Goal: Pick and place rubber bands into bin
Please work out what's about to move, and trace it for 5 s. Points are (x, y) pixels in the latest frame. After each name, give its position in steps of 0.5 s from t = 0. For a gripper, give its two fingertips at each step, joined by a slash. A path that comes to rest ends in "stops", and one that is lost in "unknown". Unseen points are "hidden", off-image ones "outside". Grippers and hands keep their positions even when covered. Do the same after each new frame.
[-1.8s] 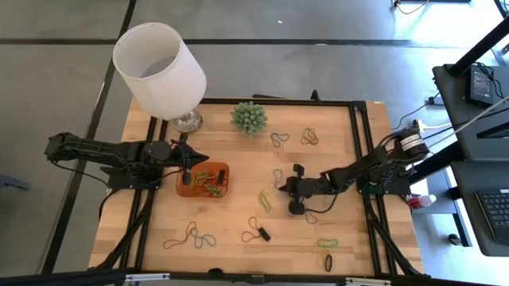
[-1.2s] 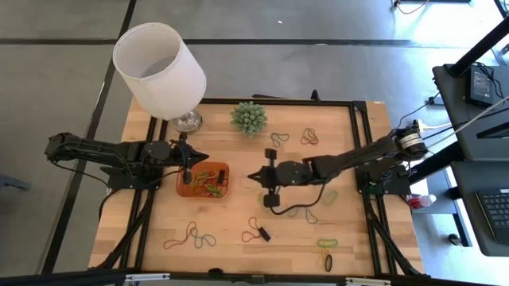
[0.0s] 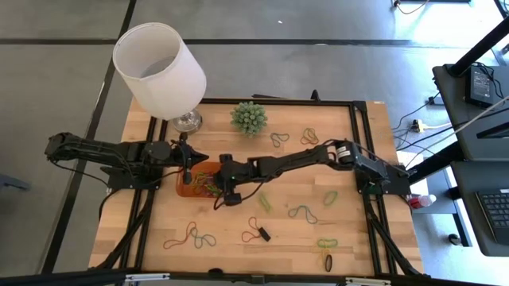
robot's left gripper: (209, 157)/(209, 158) (209, 157)/(209, 158) (209, 157)/(209, 157) (210, 156)/(210, 157) (210, 156)/(210, 156) (218, 174)/(218, 174) (208, 210)/(208, 210) (184, 233)/(186, 236) (180, 235)/(185, 243) (185, 241)/(187, 244) (182, 225)/(183, 225)
robot's right gripper: (214, 183)/(214, 181) (218, 179)/(218, 172) (252, 177)/(252, 176) (287, 178)/(287, 177) (294, 177)/(294, 177) stops

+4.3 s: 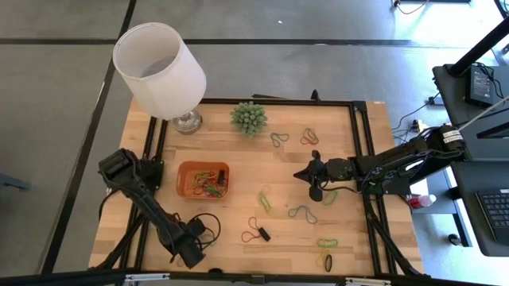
robot's left gripper: (184, 238)/(188, 245) (182, 240)/(182, 240) (190, 194)/(190, 194) (187, 170)/(187, 170) (193, 177)/(193, 177) (191, 178)/(193, 182) (196, 161)/(197, 162) (226, 178)/(226, 178) (241, 185)/(241, 185) (244, 183)/(244, 183) (245, 178)/(245, 178)
robot's right gripper: (294, 176)/(294, 176) (294, 176)/(294, 175) (294, 176)/(294, 175) (294, 176)/(294, 175) (294, 176)/(294, 175) (294, 176)/(294, 175) (294, 176)/(294, 175) (294, 176)/(294, 175) (290, 176)/(290, 176) (311, 196)/(312, 196) (328, 232)/(329, 231)

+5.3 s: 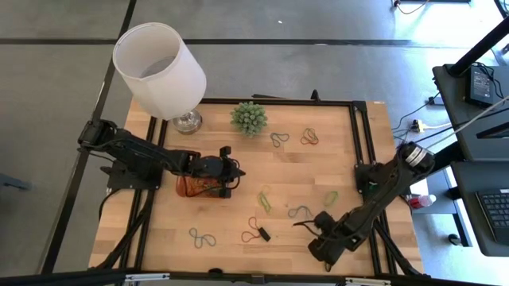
robot's left gripper: (246, 174)/(246, 174) (246, 174)/(246, 174) (246, 174)/(246, 174) (246, 173)/(246, 174) (246, 173)/(246, 174) (238, 169)/(238, 169) (219, 166)/(219, 166) (207, 160)/(207, 160) (202, 159)/(202, 160) (202, 159)/(202, 160) (202, 165)/(202, 165)
robot's right gripper: (324, 242)/(328, 239) (325, 246)/(329, 243) (328, 244)/(328, 244) (333, 237)/(333, 237) (335, 207)/(335, 207) (311, 187)/(311, 187) (265, 169)/(265, 169) (226, 156)/(226, 156) (214, 167)/(214, 167) (217, 175)/(218, 171) (227, 174)/(227, 167)

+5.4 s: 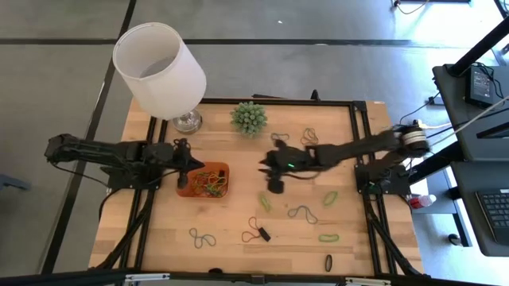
blue rubber band: (202, 238) hidden hidden hidden hidden hidden hidden hidden hidden hidden (200, 184)
robot's left gripper: (205, 166)/(205, 166) (217, 171)/(217, 171) (219, 206)/(219, 206) (207, 234)/(207, 235) (205, 234)/(205, 241) (205, 238)/(205, 238) (209, 206)/(209, 206) (201, 175)/(201, 175) (196, 182)/(196, 182) (201, 174)/(202, 179) (239, 176)/(239, 179)
robot's right gripper: (258, 171)/(259, 164) (294, 174)/(296, 168) stops

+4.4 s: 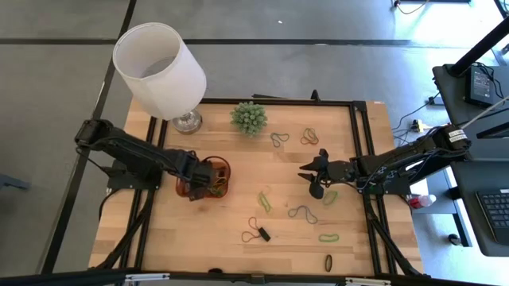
blue rubber band: (279, 139) (279, 139) (279, 139) hidden hidden hidden hidden hidden hidden (227, 165) (222, 169)
robot's left gripper: (199, 177)/(200, 182) (232, 173)/(233, 177) (241, 177)/(241, 177) (221, 161)/(221, 161) (218, 161)/(218, 161) (223, 164)/(223, 164) (222, 170)/(222, 170) (222, 170)/(222, 170) (222, 167)/(222, 167) (222, 155)/(222, 155) (222, 153)/(222, 154)
robot's right gripper: (298, 175)/(300, 169) (298, 175)/(300, 169) (297, 174)/(299, 168) (288, 149)/(292, 144) (277, 133)/(281, 129) (275, 141)/(278, 137) (279, 142)/(279, 142) (273, 152)/(273, 152) (251, 156)/(251, 156) (231, 158)/(231, 157) (214, 172)/(214, 172)

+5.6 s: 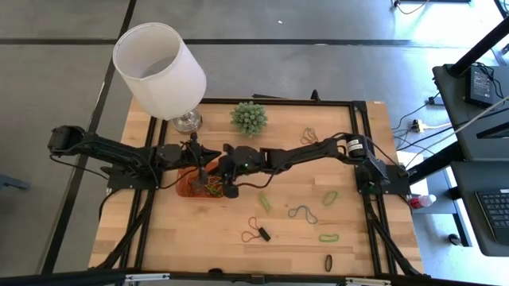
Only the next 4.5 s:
robot's left gripper: (222, 153)/(222, 154) (222, 154)/(222, 154) (222, 153)/(222, 153) (222, 153)/(222, 153) (222, 153)/(222, 153) (222, 153)/(222, 153) (222, 153)/(222, 153) (222, 154)/(222, 154) (224, 157)/(224, 157) (249, 172)/(249, 172)
robot's right gripper: (209, 175)/(209, 175) (206, 175)/(206, 175) (214, 171)/(214, 170) (211, 168)/(211, 168) (217, 175)/(217, 175) (214, 179)/(214, 179) (215, 180)/(215, 174) (232, 172)/(232, 168) (285, 175)/(285, 174) (300, 177)/(300, 177)

